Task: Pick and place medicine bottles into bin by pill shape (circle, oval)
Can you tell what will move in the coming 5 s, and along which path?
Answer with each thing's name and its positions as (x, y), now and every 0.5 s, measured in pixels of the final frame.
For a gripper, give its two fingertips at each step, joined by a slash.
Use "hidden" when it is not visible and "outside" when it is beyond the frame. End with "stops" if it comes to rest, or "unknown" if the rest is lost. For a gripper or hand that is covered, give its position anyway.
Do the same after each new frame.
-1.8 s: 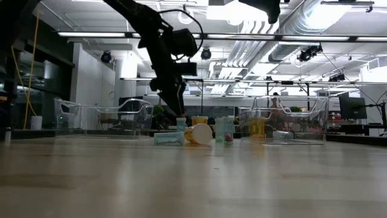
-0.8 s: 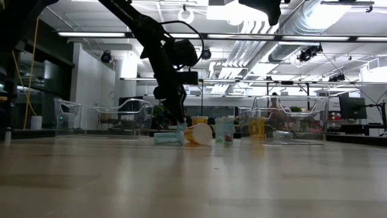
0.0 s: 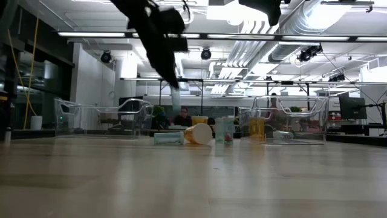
small teal pill bottle: (175, 99) (158, 8) hidden hidden (101, 101) (102, 108) (103, 117) (105, 122) (106, 125) stops
robot's left gripper: (177, 86)/(177, 85) (155, 2)/outside outside (141, 3)/outside (104, 84)/(107, 84) (103, 105)/(107, 106) (99, 117)/(105, 118) (104, 115)/(110, 116) (104, 115)/(112, 116) (106, 114)/(116, 115) (123, 80)/(132, 78)
robot's right gripper: outside/(238, 2) outside/(233, 9) outside outside outside outside/(226, 2) stops

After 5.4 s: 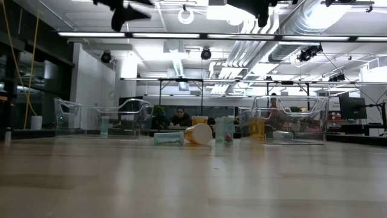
small teal pill bottle: (220, 130) (220, 130) (220, 130) (220, 130) (220, 130) (220, 130) (220, 130) (220, 130) (219, 118) (209, 78) (195, 44)
robot's left gripper: (151, 16)/(153, 5) outside outside outside outside outside outside outside outside (146, 5)/outside (174, 40)/(173, 27)
robot's right gripper: outside/(226, 2) outside/(226, 2) outside/(226, 14) (216, 75)/(228, 80) (217, 115)/(229, 115) (215, 118)/(226, 118) (212, 120)/(225, 121) (212, 126)/(224, 126) (216, 124)/(221, 124) (205, 65)/(209, 68) (194, 35)/(196, 41)

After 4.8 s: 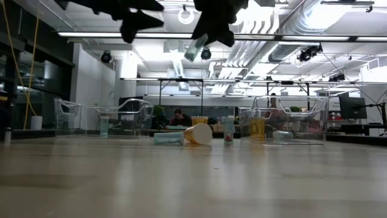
small teal pill bottle: (196, 47) (191, 38) (178, 26) (178, 23) (177, 22) (176, 20) (174, 15) hidden hidden hidden hidden
robot's left gripper: (164, 24)/(163, 12) (187, 43)/(184, 24) (194, 43)/(193, 22) (193, 37)/(193, 25) (193, 34)/(193, 30) (193, 34)/(192, 29) (189, 28)/(189, 23) outside outside outside outside
robot's right gripper: (195, 41)/(197, 46) (194, 33)/(195, 39) (179, 16)/(181, 23) (179, 15)/(180, 22) (179, 15)/(180, 22) (179, 13)/(180, 24) outside/(192, 8) outside outside outside outside

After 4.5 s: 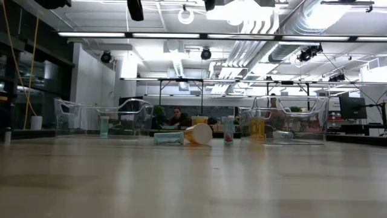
small teal pill bottle: hidden hidden hidden hidden hidden hidden hidden hidden hidden (174, 3) (167, 9)
robot's left gripper: outside outside outside outside outside outside outside outside (189, 1)/outside outside outside
robot's right gripper: outside outside outside outside outside outside outside outside outside outside outside/(160, 7)

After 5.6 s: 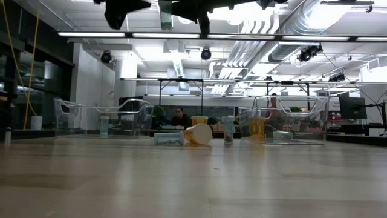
small teal pill bottle: (166, 13) (164, 5) (163, 3) (163, 3) (162, 2) stops
robot's left gripper: (150, 5)/outside (148, 25)/(146, 9) (154, 28)/(153, 12) (158, 25)/(156, 9) (165, 20)/(164, 5) (162, 10)/outside (171, 6)/outside (171, 1)/outside outside stops
robot's right gripper: (159, 1)/(161, 9) outside/(160, 0) outside outside outside outside outside outside outside outside outside

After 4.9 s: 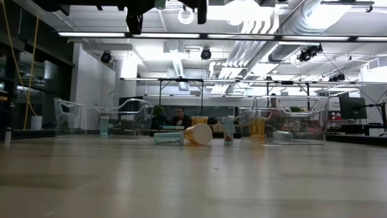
small teal pill bottle: (160, 0) hidden hidden hidden hidden hidden hidden (176, 15) stops
robot's left gripper: outside outside outside outside outside outside outside (166, 2)/outside (175, 20)/(173, 1) (176, 16)/(174, 1) (175, 11)/(173, 3)
robot's right gripper: outside outside outside outside outside outside outside (173, 17)/(174, 23) (177, 23)/(177, 29) stops

